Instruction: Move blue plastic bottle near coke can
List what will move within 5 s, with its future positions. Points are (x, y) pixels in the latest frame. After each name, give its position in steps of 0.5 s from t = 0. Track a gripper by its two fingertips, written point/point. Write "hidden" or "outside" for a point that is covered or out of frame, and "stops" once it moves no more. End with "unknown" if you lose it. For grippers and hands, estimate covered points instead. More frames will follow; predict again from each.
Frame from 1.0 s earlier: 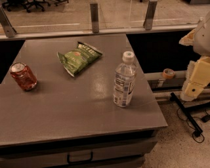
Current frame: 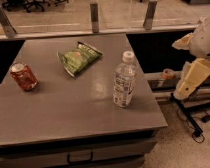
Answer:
clear plastic water bottle: (125, 81) (125, 81) (125, 81) (125, 81) (125, 81) (125, 81) (124, 79) (112, 75) (94, 68) (75, 63) (59, 64)
robot gripper: (173, 45)/(177, 97) (163, 50)/(168, 98) (154, 54)/(159, 100) (146, 58)/(152, 100) (143, 58)/(147, 100) (130, 62)/(131, 97) (121, 70)/(118, 90) (109, 67)/(106, 84) (91, 61)/(87, 76) (72, 56)/(69, 71) (55, 57)/(52, 72)

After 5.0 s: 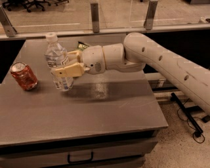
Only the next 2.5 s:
clear plastic water bottle: (59, 64) (48, 66) (41, 70) (36, 73) stops
robot gripper: (55, 57)/(52, 72) (44, 59)/(41, 74) (38, 62)/(34, 79) (37, 61)/(33, 88) (44, 53)/(39, 91) (50, 48)/(44, 90)

